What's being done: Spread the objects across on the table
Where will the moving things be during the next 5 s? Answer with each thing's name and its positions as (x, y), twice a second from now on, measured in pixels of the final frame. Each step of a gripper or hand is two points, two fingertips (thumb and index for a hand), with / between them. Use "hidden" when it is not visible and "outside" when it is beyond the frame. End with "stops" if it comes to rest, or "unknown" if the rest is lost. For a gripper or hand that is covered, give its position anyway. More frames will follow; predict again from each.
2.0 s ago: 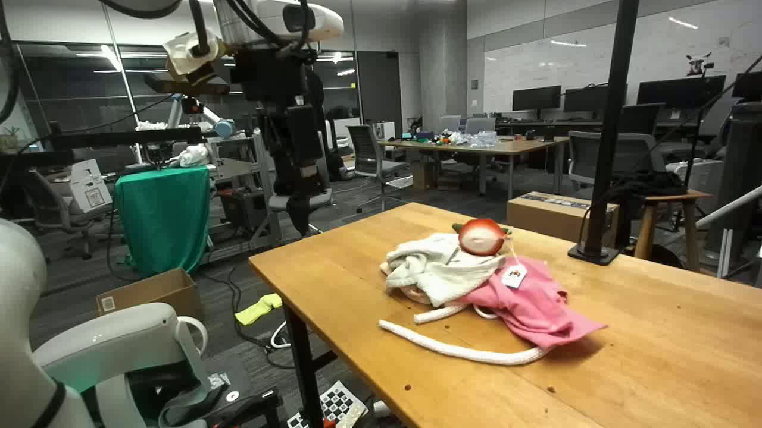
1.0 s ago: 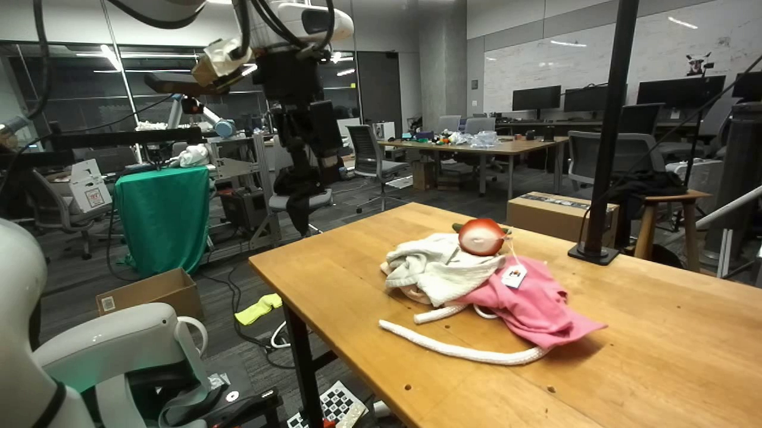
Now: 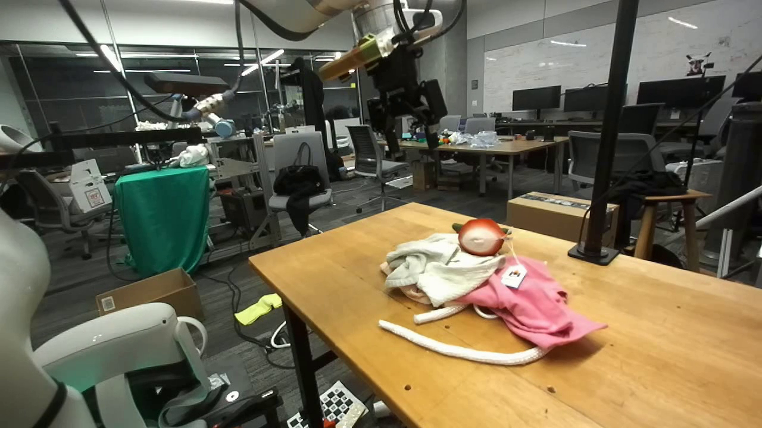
red and white plush toy: (481, 238) (481, 238) (481, 238) (481, 238) (482, 238) (486, 240) (492, 239) (516, 221) (539, 203) (598, 193) (694, 212)
gripper: (434, 147)/(397, 153) (458, 160)/(420, 163) (474, 189)/(436, 188) (485, 214)/(446, 210) (489, 229)/(451, 223) (499, 236)/(461, 230) (499, 242)/(477, 239) (494, 242)/(488, 241) (519, 210)/(513, 210) (589, 174)/(581, 176) (704, 192)/(693, 194)

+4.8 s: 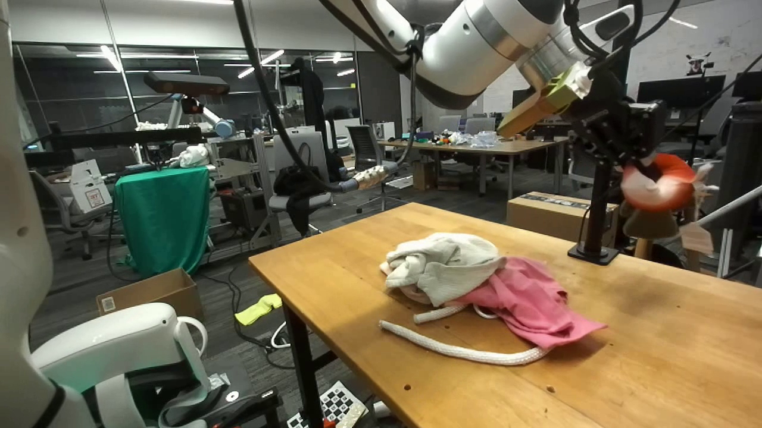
red and white plush toy: (658, 191) (748, 244) hidden hidden hidden hidden hidden hidden hidden hidden hidden
gripper: (654, 178)/(644, 180) outside outside outside outside (675, 239)/(617, 249) (500, 201)/(467, 210) (446, 215)/(415, 216) (438, 244)/(408, 238) (440, 268)/(407, 258) (443, 273)/(410, 263)

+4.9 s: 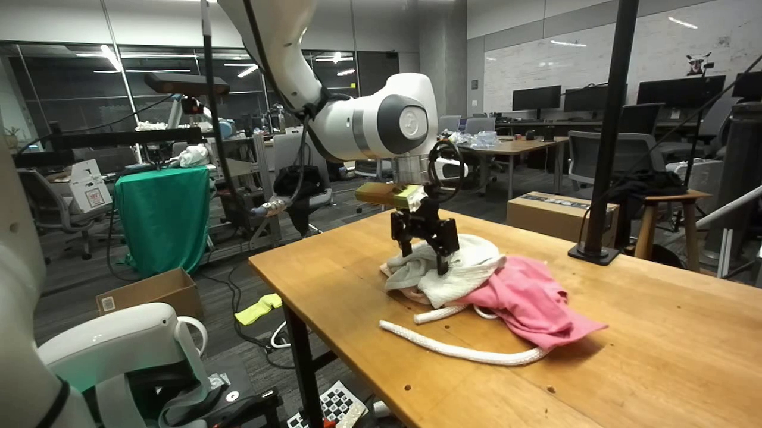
white towel: (443, 266) (445, 263) (445, 254) (437, 210) (413, 186) (398, 182) (402, 189) (411, 216) stops
human hand: outside outside outside (28, 160)/(42, 168) (84, 143)/(102, 150) (123, 155)/(137, 160) (130, 165)/(143, 169) (122, 166)/(134, 168) outside outside outside
gripper: (442, 272)/(409, 262) (437, 275)/(417, 269) (430, 257)/(423, 255) (421, 204)/(413, 204) (399, 174)/(392, 176) (387, 171)/(381, 173) (393, 181)/(388, 183) (403, 181)/(391, 183) (422, 175)/(398, 181) (465, 180)/(437, 188) (504, 216)/(469, 221)

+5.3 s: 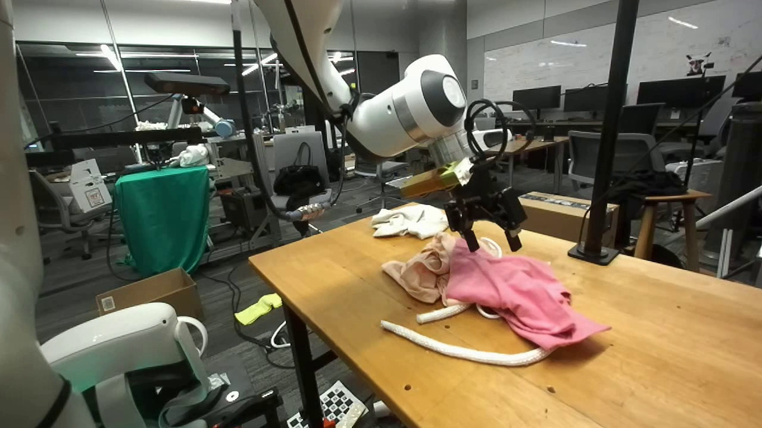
pink cloth: (522, 295) (522, 295) (522, 296) (522, 297) (522, 297) (546, 295) (595, 294) (646, 277) (683, 233) (696, 263) (688, 284)
peach cloth: (436, 270) (436, 270) (436, 270) (436, 270) (436, 270) (453, 272) (466, 273) stops
thick white rope: (481, 329) (481, 329) (481, 329) (481, 329) (481, 329) (507, 332) (530, 336) (537, 336) stops
thin white cord: (491, 281) (491, 281) (491, 281) (491, 281) (491, 281) (508, 284) (519, 285) (522, 285) stops
gripper: (515, 247)/(476, 249) (524, 274)/(480, 270) (508, 294)/(464, 282) (492, 294)/(472, 288) (484, 291)/(480, 290) (511, 287)/(508, 286) (585, 262)/(582, 262) (633, 225)/(629, 225) (683, 169)/(679, 169) (721, 173)/(710, 173) (723, 206)/(685, 207)

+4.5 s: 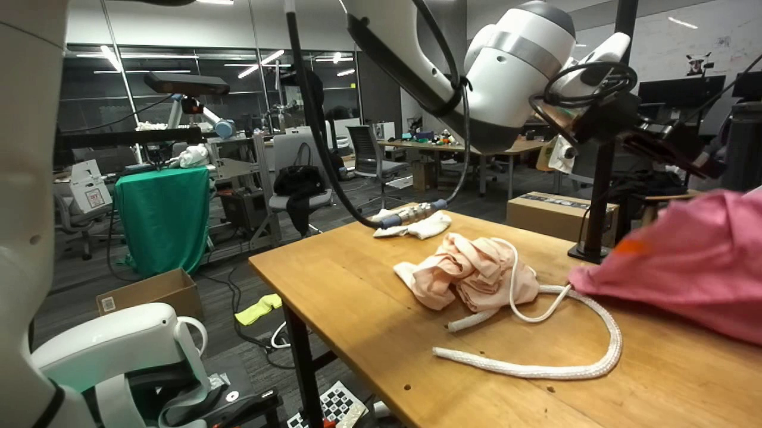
pink cloth: (697, 262) (688, 282) (680, 303) (676, 311) stops
human hand: outside outside outside outside outside (26, 209)/(46, 219) (33, 218)/(51, 227) (37, 226)/(55, 235) (37, 224)/(54, 233) (34, 214)/(51, 223) (32, 205)/(48, 213)
gripper: (719, 170)/(710, 171) (728, 204)/(692, 205) (600, 209)/(562, 213) (495, 201)/(461, 207) (447, 219)/(410, 223) (431, 244)/(391, 245) (420, 259)/(380, 257) (429, 266)/(391, 266) (442, 273)/(402, 274) (439, 276)/(413, 277) (417, 264)/(413, 264)

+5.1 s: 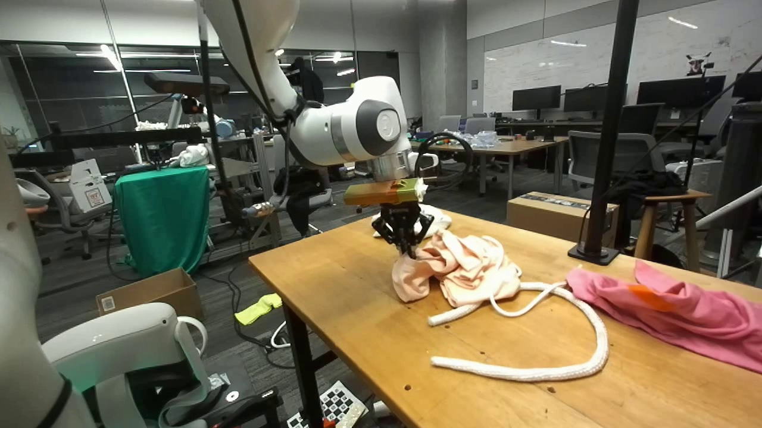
peach cloth: (457, 269) (467, 249) (477, 229) (473, 222) (432, 211) (370, 211) (337, 222) (313, 225) (312, 233) (325, 246) (327, 254)
thick white rope: (526, 335) (518, 334) (509, 332) stops
thin white cord: (512, 282) (504, 278) (495, 275) (491, 277) (483, 273) (472, 265) stops
human hand: (31, 202)/(48, 210) outside outside outside outside (12, 120)/(43, 128) (10, 128)/(38, 137) (12, 139)/(36, 148) (30, 166)/(55, 171) (35, 170)/(66, 175) (35, 171)/(67, 176)
gripper: (412, 260)/(409, 260) (399, 244)/(396, 243) (438, 192)/(434, 192) (458, 147)/(454, 148) (407, 134)/(404, 135) (344, 139)/(341, 139) (304, 164)/(301, 163) (280, 157)/(276, 155) (291, 172)/(287, 170) (317, 196)/(314, 195) (324, 220)/(314, 217)

